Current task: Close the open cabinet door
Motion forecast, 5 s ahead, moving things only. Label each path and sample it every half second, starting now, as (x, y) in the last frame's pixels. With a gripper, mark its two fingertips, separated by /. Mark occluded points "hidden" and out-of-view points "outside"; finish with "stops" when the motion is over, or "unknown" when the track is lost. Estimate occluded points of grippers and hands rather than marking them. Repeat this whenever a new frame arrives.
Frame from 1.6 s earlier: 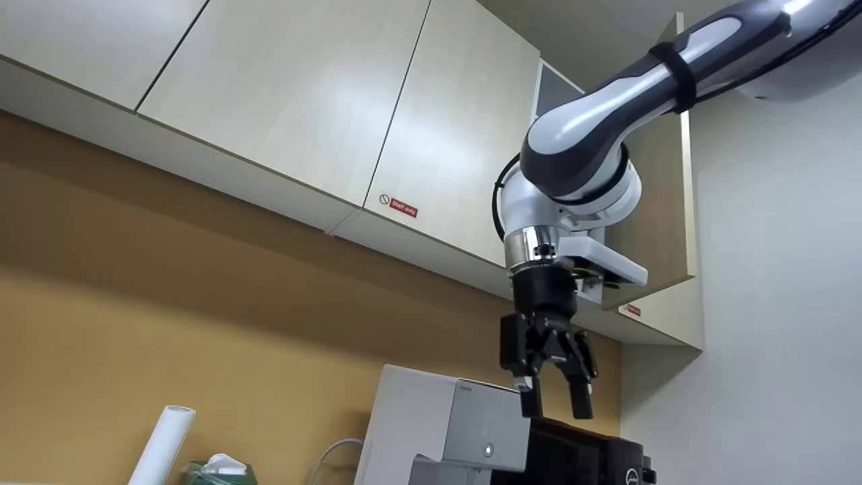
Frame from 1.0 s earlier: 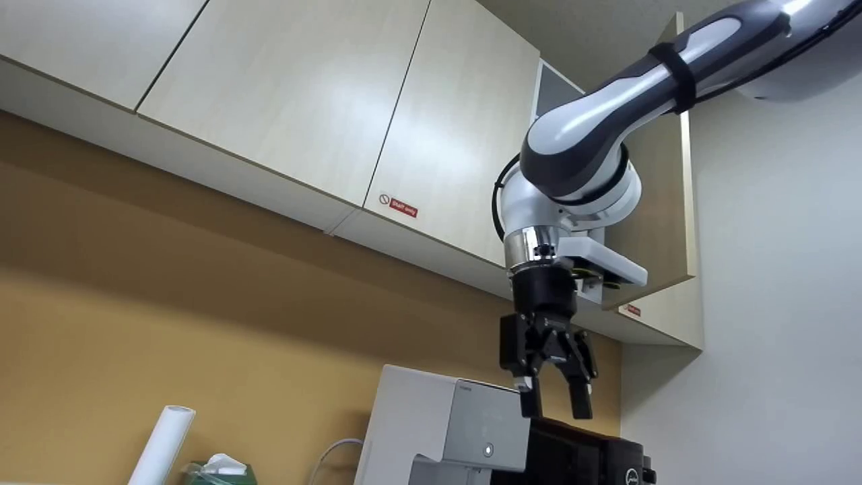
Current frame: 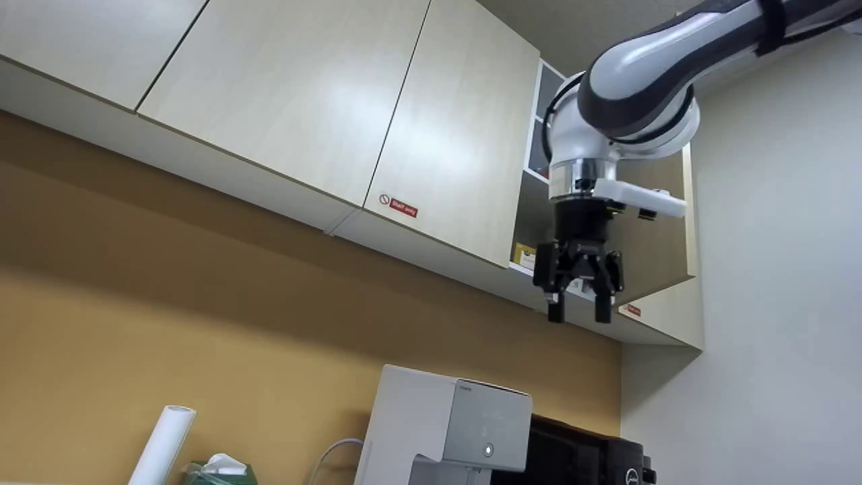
gripper: (599, 322)/(556, 322) (618, 295)/(573, 292) (664, 278)/(615, 275) (687, 248)/(638, 247) (698, 248)/(651, 249) (710, 237)/(663, 238) (711, 248)/(664, 246) (712, 249)/(667, 247) (701, 247)/(659, 245) (703, 247)/(660, 246) (695, 246)/(663, 248)

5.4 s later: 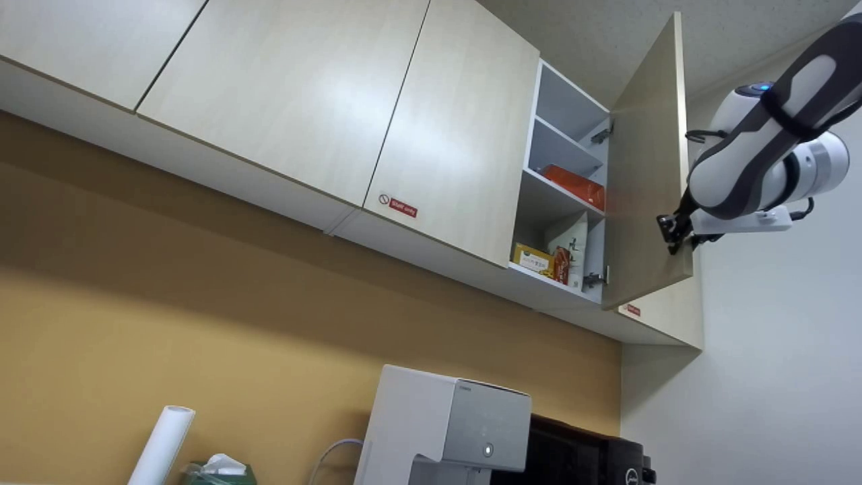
light wood cabinet door: (645, 182) (638, 181) (626, 181) (612, 181) (602, 181) (596, 182) (592, 182) (587, 183) (583, 183) stops
gripper: (686, 250)/(672, 251) (673, 249)/(660, 249) (645, 246)/(633, 246) (613, 244)/(601, 245) (591, 245)/(581, 245) (579, 245)/(568, 246) (578, 245)/(568, 246) (564, 250)/(555, 250) (554, 251)/(546, 251) (548, 252)/(540, 252) (542, 253)/(533, 253)

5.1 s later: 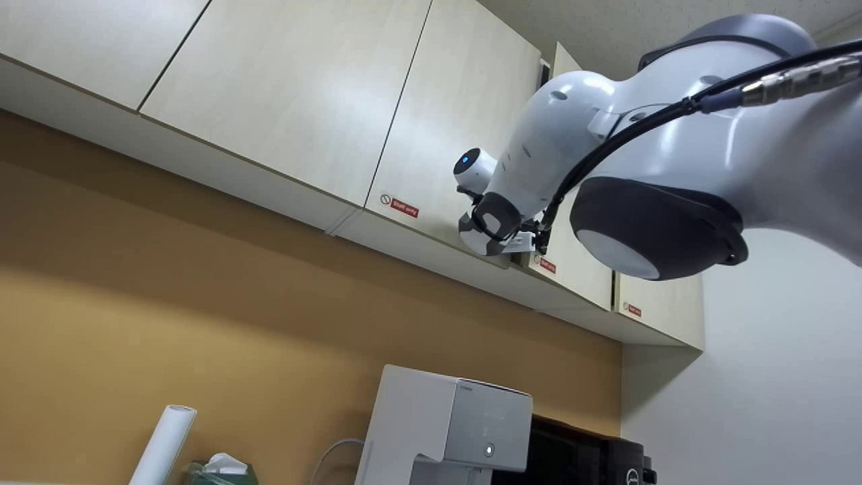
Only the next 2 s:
gripper: (541, 253)/(533, 253) (540, 253)/(530, 253) (551, 249)/(527, 250) (553, 245)/(520, 244) (547, 246)/(514, 241)

